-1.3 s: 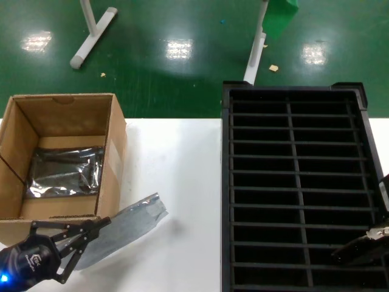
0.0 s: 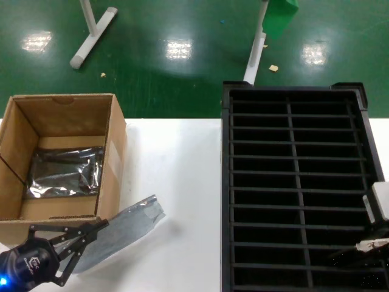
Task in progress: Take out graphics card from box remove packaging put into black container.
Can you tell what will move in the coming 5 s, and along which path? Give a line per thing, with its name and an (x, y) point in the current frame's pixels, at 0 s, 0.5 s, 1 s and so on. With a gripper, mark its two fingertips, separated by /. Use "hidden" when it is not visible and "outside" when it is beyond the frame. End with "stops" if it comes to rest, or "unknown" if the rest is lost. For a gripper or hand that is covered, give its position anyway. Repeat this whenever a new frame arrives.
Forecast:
graphics card with silver bracket: (364, 253) (362, 255) (360, 255) (352, 258) (351, 259) (354, 259) stops
empty silvery anti-static bag: (112, 235) (112, 236) (111, 237) (113, 238) (115, 238) (116, 238) (113, 232) (115, 225) (119, 222) (126, 217) (129, 223)
left gripper: (106, 220)/(108, 224) (108, 222)/(109, 226) (107, 223)/(109, 227) (109, 224)/(111, 228) (111, 225)/(113, 228) (112, 225)/(114, 229) (108, 216)/(112, 223) (99, 205)/(115, 226) (111, 203)/(138, 246) (128, 202)/(163, 254) (132, 201)/(173, 246)
right gripper: (355, 249)/(356, 254) (351, 251)/(353, 256) (347, 249)/(348, 255) (356, 234)/(358, 269) outside outside outside outside (312, 184)/(322, 269) (253, 160)/(253, 242) (230, 116)/(205, 189)

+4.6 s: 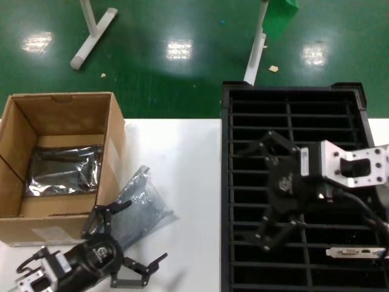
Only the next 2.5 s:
empty silvery anti-static bag: (128, 216) (129, 225) (154, 248) (170, 262) stops
open cardboard box: (58, 167) (54, 164) (51, 162) stops
graphics card in dark shiny packaging: (64, 171) (59, 168) (53, 166) (50, 165) stops
left gripper: (131, 202)/(167, 254) (132, 201)/(174, 244) (105, 183)/(157, 210) (83, 170)/(143, 187) (71, 165)/(133, 177) (60, 161)/(124, 168)
right gripper: (238, 153)/(236, 235) (229, 107)/(198, 177) (298, 105)/(247, 148) (348, 110)/(285, 134) (369, 126)/(305, 143) (388, 143)/(325, 152)

